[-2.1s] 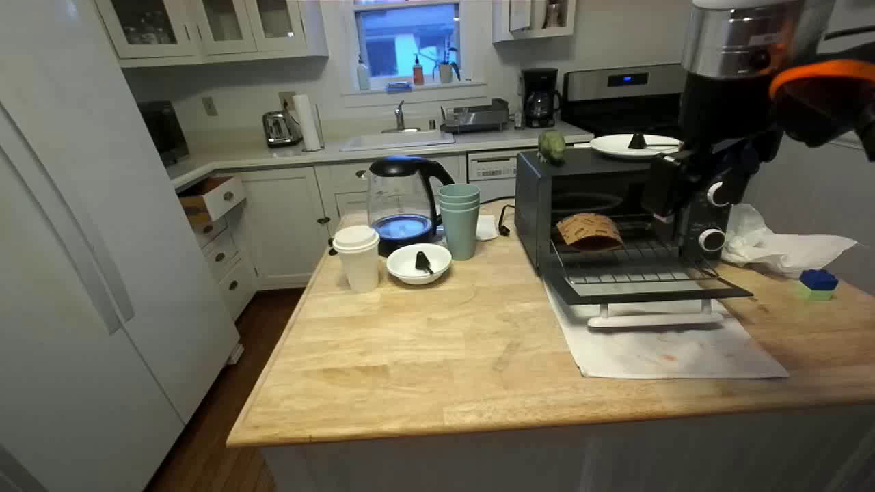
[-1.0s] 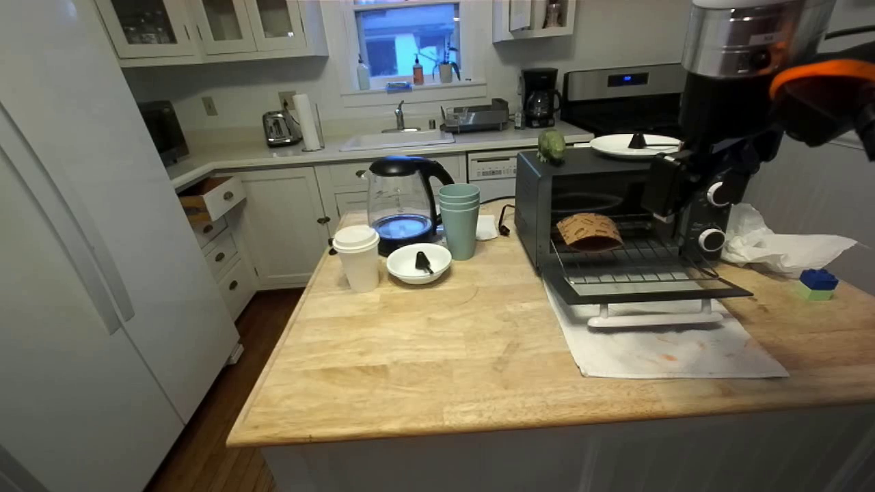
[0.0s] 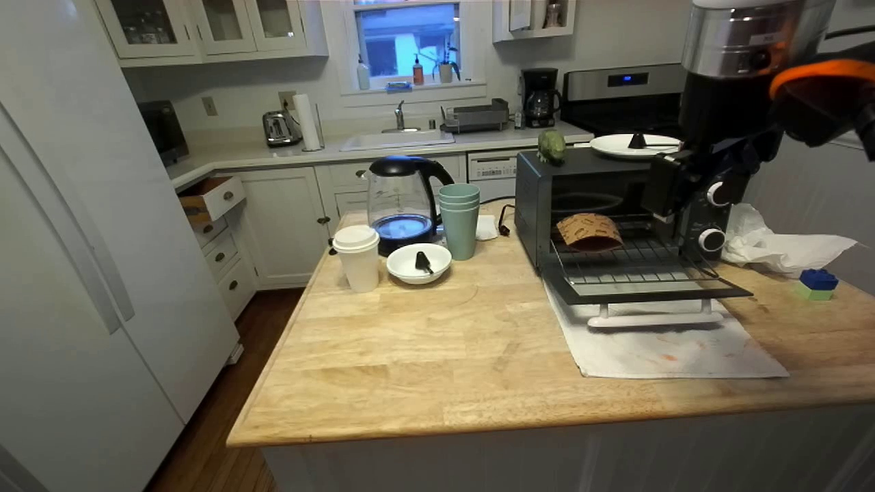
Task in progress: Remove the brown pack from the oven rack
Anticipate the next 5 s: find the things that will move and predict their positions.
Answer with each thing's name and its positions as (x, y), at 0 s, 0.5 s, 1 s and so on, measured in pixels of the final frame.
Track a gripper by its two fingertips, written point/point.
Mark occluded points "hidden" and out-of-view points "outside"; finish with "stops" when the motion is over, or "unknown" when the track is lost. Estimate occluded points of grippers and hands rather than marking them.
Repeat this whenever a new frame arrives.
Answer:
gripper: (726, 201)/(668, 233) (726, 201)/(668, 233) (726, 201)/(668, 233) (726, 201)/(668, 233) (726, 201)/(668, 233) (726, 201)/(668, 233) (725, 201)/(667, 233) (686, 216)/(622, 241) (670, 198)/(600, 220) (640, 187)/(581, 218) (604, 199)/(555, 231)

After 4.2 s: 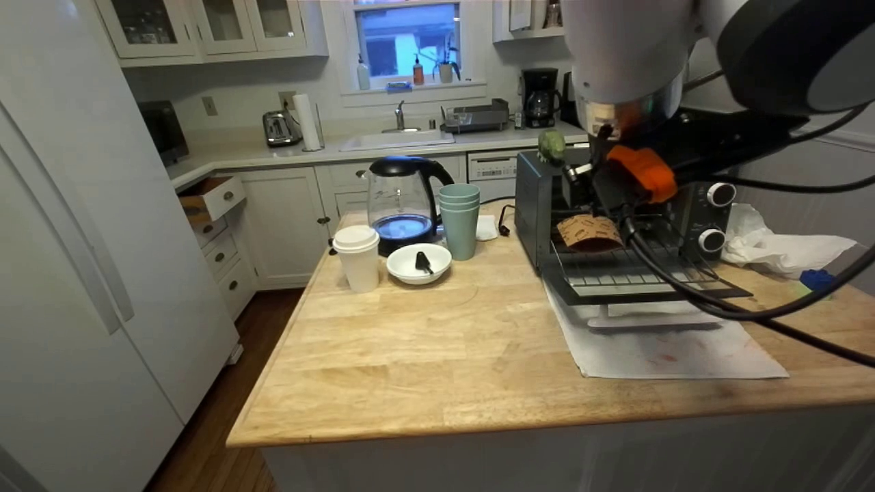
brown cardboard pack: (589, 232) (589, 232) (589, 232) (589, 232) (589, 232) (590, 232) (596, 226) (602, 221) (597, 225) (544, 244) (498, 260)
gripper: (661, 185)/(596, 210) (623, 195)/(568, 227) (598, 201)/(552, 233) (595, 209)/(552, 238) (594, 215)/(559, 239) (592, 221)/(561, 241) (582, 229)/(570, 236) (577, 223)/(576, 224) (581, 207)/(580, 208) (526, 240)/(525, 241) (476, 243)/(475, 244)

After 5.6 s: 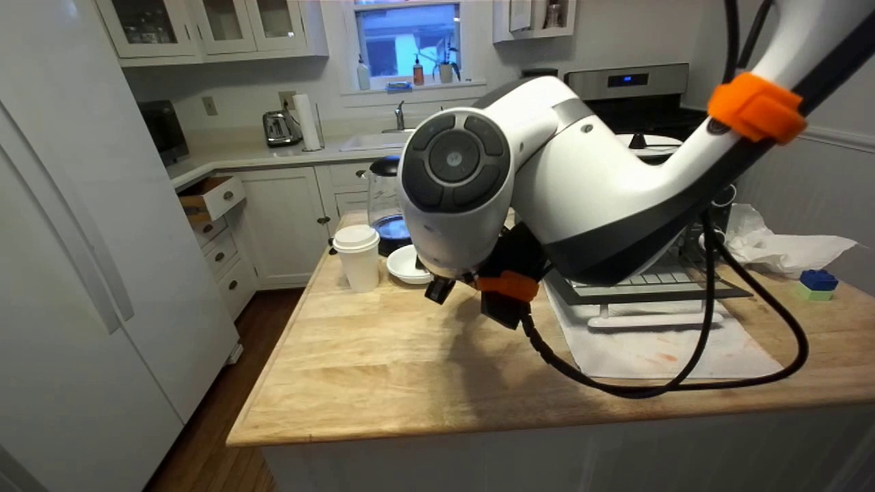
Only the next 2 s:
gripper: (454, 270)/(453, 271) (459, 276)/(451, 294) (474, 263)/(453, 306) (512, 243)/(478, 274) (556, 227)/(519, 234)

